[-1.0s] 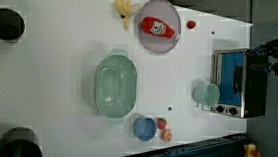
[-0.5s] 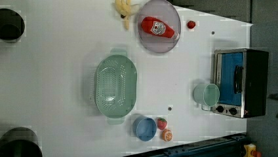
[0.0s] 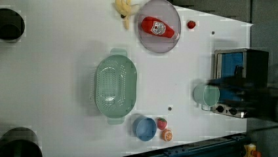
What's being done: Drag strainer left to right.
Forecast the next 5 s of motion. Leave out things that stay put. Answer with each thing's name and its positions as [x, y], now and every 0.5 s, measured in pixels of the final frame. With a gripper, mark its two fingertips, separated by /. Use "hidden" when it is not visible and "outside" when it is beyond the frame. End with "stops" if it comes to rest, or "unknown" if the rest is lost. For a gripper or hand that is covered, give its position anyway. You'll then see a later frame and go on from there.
green oval strainer: [115, 86] [115, 86] [115, 86] [118, 87] [120, 88] [129, 86] [146, 83] [161, 82] [174, 82] [182, 83] [190, 83]
black robot gripper: [207, 83]/[212, 104] [125, 102]/[140, 121] [118, 86]/[124, 109] [121, 83]/[125, 104] [124, 79]/[127, 100] [135, 75]/[137, 95] [152, 73]/[153, 92] [166, 73]/[166, 91] [178, 73]/[179, 91] [183, 77]/[185, 94] [189, 80]/[192, 97]

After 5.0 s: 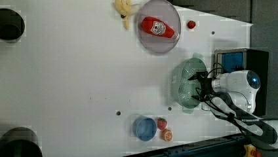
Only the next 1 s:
black robot gripper: [188, 80]/[191, 97] [202, 81]/[211, 98] [243, 87]/[252, 106]

